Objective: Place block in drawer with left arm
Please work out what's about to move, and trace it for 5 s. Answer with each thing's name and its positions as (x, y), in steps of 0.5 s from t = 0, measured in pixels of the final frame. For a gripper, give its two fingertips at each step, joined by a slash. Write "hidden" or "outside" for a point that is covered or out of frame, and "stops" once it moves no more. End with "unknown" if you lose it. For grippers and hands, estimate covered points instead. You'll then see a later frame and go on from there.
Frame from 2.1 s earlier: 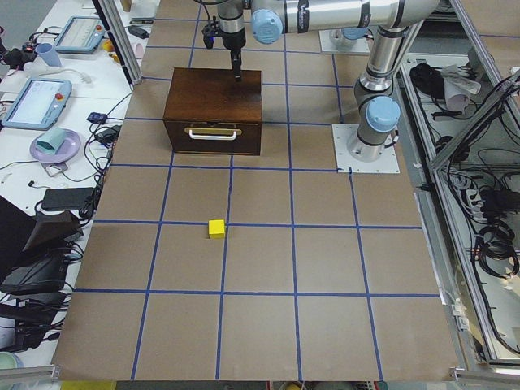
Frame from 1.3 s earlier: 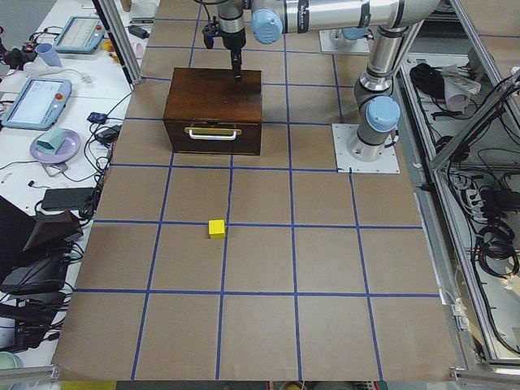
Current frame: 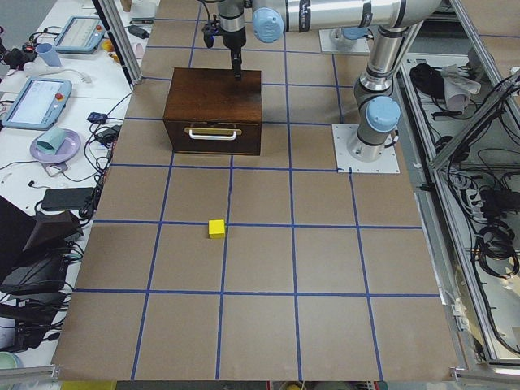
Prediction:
robot's left gripper: (239, 81)/(238, 65) (238, 81)/(238, 65) (235, 84)/(234, 68) (224, 98)/(223, 80) (219, 131)/(219, 109) (214, 160)/(216, 136) (212, 164)/(214, 141) (211, 158)/(214, 135) stops

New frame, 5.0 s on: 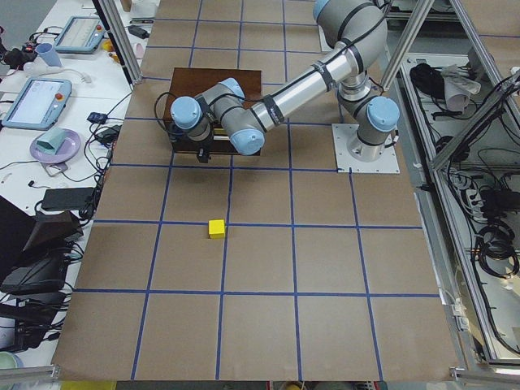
wooden drawer with white handle: (214, 120) (214, 121) (214, 122) (214, 123) (213, 124) (213, 125) (213, 127) (213, 127) stops
robot's left gripper: (209, 158)/(213, 136) (210, 159)/(213, 137) (210, 160)/(213, 138) (208, 163)/(212, 141) (206, 166)/(211, 144) (205, 167)/(211, 145) (204, 168)/(211, 146) stops

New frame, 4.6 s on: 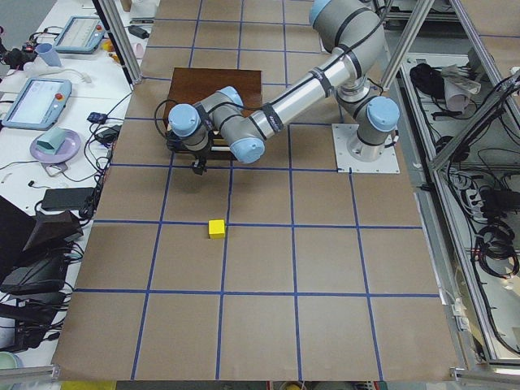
wooden drawer with white handle: (213, 129) (213, 132) (212, 134) (212, 136) (211, 138) (211, 141) (211, 144) (210, 146) stops
robot's left gripper: (204, 170)/(211, 148) (203, 171)/(211, 150) (202, 176)/(210, 154) (201, 179)/(209, 157) (200, 180)/(208, 159) (198, 182)/(207, 160) (198, 187)/(207, 165) (195, 191)/(205, 169) (196, 193)/(206, 171) (197, 189)/(207, 167) (199, 200)/(207, 176)

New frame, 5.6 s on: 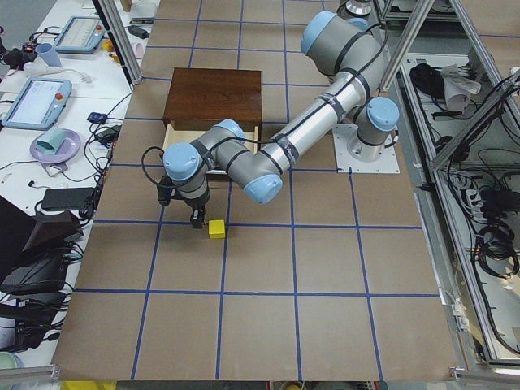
yellow block: (217, 229) (217, 229) (217, 229) (217, 229) (216, 228) (214, 221) (207, 196) (202, 168) (200, 133) (204, 135) (209, 139)
robot's left gripper: (202, 223)/(205, 198) (206, 232)/(206, 207) (211, 235)/(211, 211) (214, 238)/(213, 215) (216, 240)/(215, 218) (214, 234)/(214, 220) (207, 218)/(208, 204) (196, 173)/(198, 159) (196, 140)/(199, 127) (205, 144)/(207, 131) (209, 149)/(211, 136)

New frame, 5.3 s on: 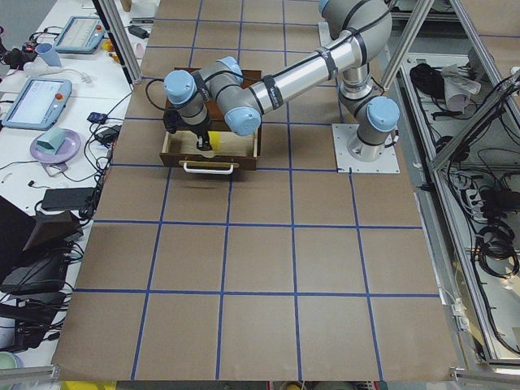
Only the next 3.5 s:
robot's left gripper: (209, 149)/(210, 136) (209, 151)/(210, 138) (207, 153)/(209, 134) (206, 153)/(208, 131) (206, 137)/(209, 116) (211, 100)/(213, 81) (223, 81)/(225, 65) (234, 80)/(236, 64)

